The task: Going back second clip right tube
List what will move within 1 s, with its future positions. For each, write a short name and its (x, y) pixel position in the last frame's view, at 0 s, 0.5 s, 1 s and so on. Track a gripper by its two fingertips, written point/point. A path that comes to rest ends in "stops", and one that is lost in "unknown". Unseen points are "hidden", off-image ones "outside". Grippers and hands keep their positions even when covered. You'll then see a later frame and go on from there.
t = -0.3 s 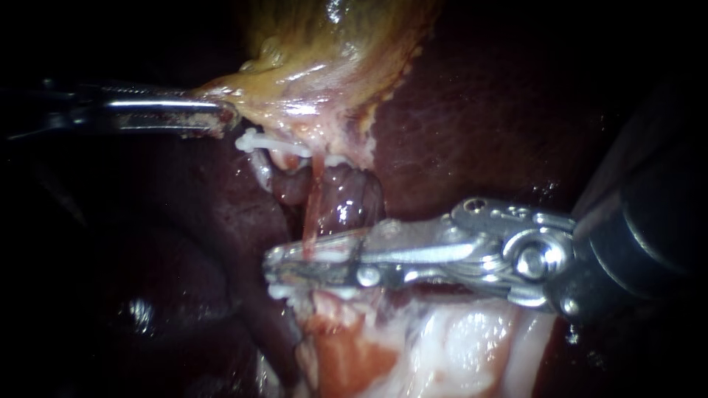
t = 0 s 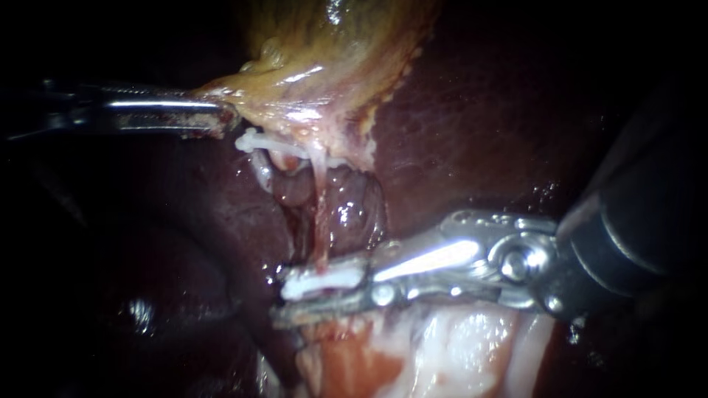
white surgical clip: (322, 281) (333, 262) (335, 262)
right gripper: (281, 273)/(273, 320) (343, 224)/(317, 280) (428, 184)/(426, 255)

